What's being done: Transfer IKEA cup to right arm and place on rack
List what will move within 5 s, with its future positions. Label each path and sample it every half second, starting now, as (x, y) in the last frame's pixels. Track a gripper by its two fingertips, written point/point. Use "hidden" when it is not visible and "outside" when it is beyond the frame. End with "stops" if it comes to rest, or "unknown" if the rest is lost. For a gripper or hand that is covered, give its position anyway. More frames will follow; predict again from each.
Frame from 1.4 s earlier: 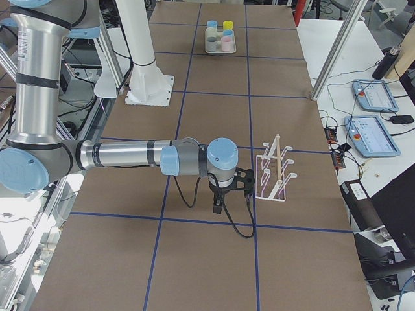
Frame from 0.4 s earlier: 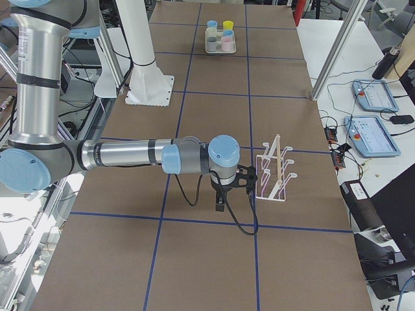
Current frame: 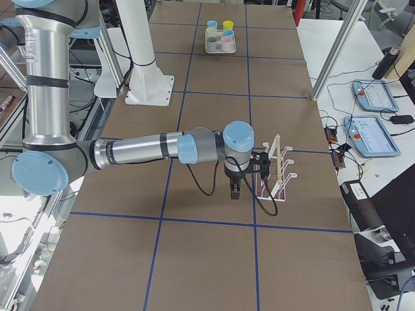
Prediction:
yellow cup: (228, 27) (228, 27) (228, 27) (228, 27) (228, 27) (228, 26) (230, 24) (236, 16) (245, 8) (252, 9) (260, 10)
robot's left gripper: outside outside (235, 2)/(234, 6) (232, 11)/(231, 15) (230, 17)/(229, 20) (229, 21)/(228, 23) (229, 22)/(229, 22) (235, 9)/(235, 9) outside outside (257, 6)/(257, 6)
robot's right gripper: (234, 173)/(234, 195) (240, 155)/(241, 176) (243, 139)/(243, 159) (243, 136)/(243, 156) (243, 136)/(243, 155) (243, 135)/(243, 155) (243, 134)/(244, 153) (250, 121)/(252, 141) (261, 108)/(266, 126) (272, 84)/(273, 101) (270, 62)/(267, 80)

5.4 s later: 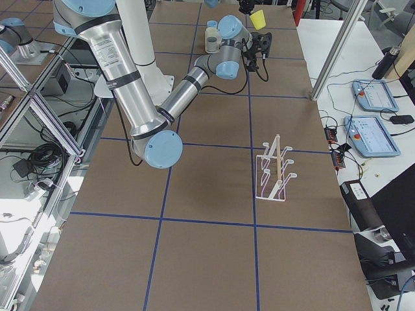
yellow cup: (258, 19) (256, 18) (254, 17) (252, 17) (250, 19) (249, 22) (248, 23) (248, 24) (247, 25) (253, 25) (259, 33)
robot's left gripper: (253, 17)/(253, 17) (248, 24)/(248, 23) (246, 21)/(246, 21) (243, 21)/(243, 20) (241, 22)/(241, 22) (239, 24)/(240, 24) (238, 25)/(238, 25) (237, 25)/(237, 25) (236, 26)/(237, 25) (230, 30)/(240, 17) (229, 31)/(240, 15)
robot's right gripper: (261, 49)/(257, 68) (254, 34)/(250, 53) (252, 23)/(248, 42) (252, 17)/(247, 37) (250, 15)/(245, 34) (249, 14)/(244, 33) (250, 14)/(245, 33) (250, 14)/(245, 33) (251, 17)/(247, 31) (252, 17)/(248, 31) (268, 19)/(264, 34)

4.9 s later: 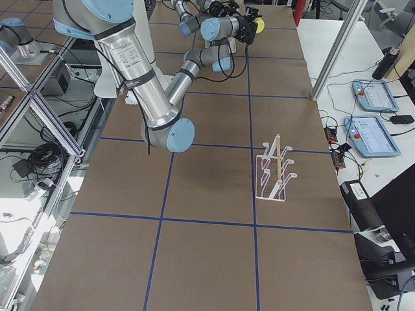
yellow cup: (257, 25) (265, 58) (272, 92) (276, 118) (273, 135) (271, 151) (270, 160) (270, 163) (270, 165) (269, 168) (267, 172)
robot's left gripper: (228, 31)/(240, 15) (230, 34)/(240, 17) (231, 36)/(239, 22) (229, 33)/(235, 22) stops
robot's right gripper: (262, 17)/(258, 31) (283, 39)/(279, 55) (288, 82)/(287, 98) (275, 120)/(275, 135) (268, 145)/(270, 158) (270, 152)/(274, 165) (275, 155)/(278, 167) (276, 159)/(279, 171) (273, 160)/(277, 172) (272, 163)/(275, 174) (271, 166)/(273, 178)

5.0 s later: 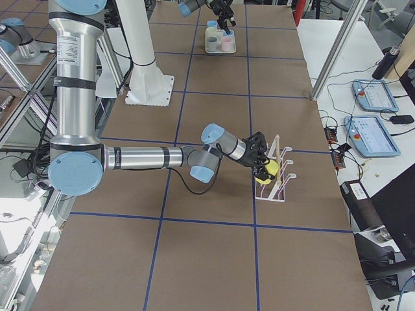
robot's left gripper: (229, 33)/(234, 25) (229, 33)/(234, 25) (231, 30)/(235, 25) (234, 19)/(235, 20) (231, 14)/(229, 19) (229, 20)/(225, 26) (229, 23)/(224, 29) (230, 26)/(226, 31) (231, 28)/(227, 33) (231, 29)/(228, 33) (230, 32)/(230, 32)
robot's right gripper: (270, 166)/(273, 178) (268, 161)/(273, 177) (266, 142)/(271, 159) (259, 115)/(262, 133) (257, 92)/(257, 111) (255, 84)/(253, 103) (253, 82)/(252, 101) stops

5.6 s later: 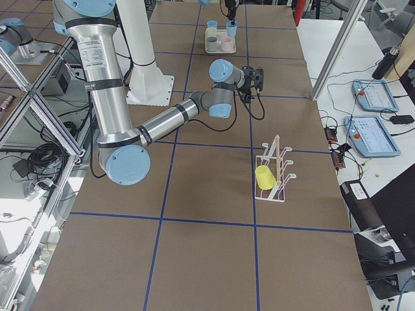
light blue cup: (231, 29) (245, 20) (258, 10) (259, 9) (260, 8) (258, 8) (256, 11) (254, 13) (251, 16) (249, 18) (246, 20)
robot's left gripper: (233, 23)/(233, 23) (245, 10)/(245, 10) (256, 5)/(256, 6) (257, 12)/(258, 12) (256, 11)/(257, 10) (253, 11)/(254, 11) (250, 13)/(250, 13) (247, 18)/(247, 17) (244, 20)/(244, 20) (240, 23)/(240, 23) (237, 25)/(237, 24)
robot's right gripper: (254, 79)/(253, 98) (255, 76)/(254, 95) (255, 70)/(253, 89) (251, 57)/(249, 76) (252, 36)/(248, 55) (252, 18)/(247, 37) (250, 11)/(245, 31) stops

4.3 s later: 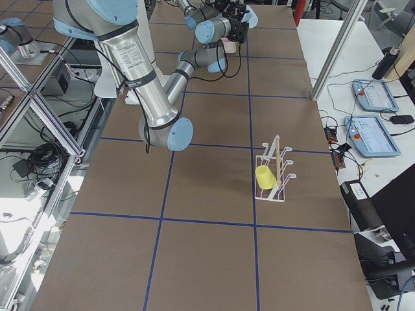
light blue cup: (250, 17) (247, 19) (245, 21) (246, 21) (247, 21) (255, 29) (266, 39) (282, 75) (297, 110) (305, 135) (305, 150)
robot's left gripper: (241, 21)/(242, 21) (237, 24)/(238, 24) (236, 24)/(237, 24) (236, 25)/(236, 24) (230, 30)/(239, 17) (228, 28)/(239, 12) (230, 29)/(239, 13) (232, 29)/(238, 17) (231, 27)/(235, 19) stops
robot's right gripper: (248, 12)/(244, 31) (249, 11)/(244, 31) (249, 12)/(244, 31) (250, 14)/(246, 28) (250, 13)/(246, 28) (258, 12)/(254, 27) (270, 31)/(267, 46) (281, 69)/(280, 83) (302, 104)/(304, 118) (310, 132)/(316, 145) (312, 150)/(318, 163)

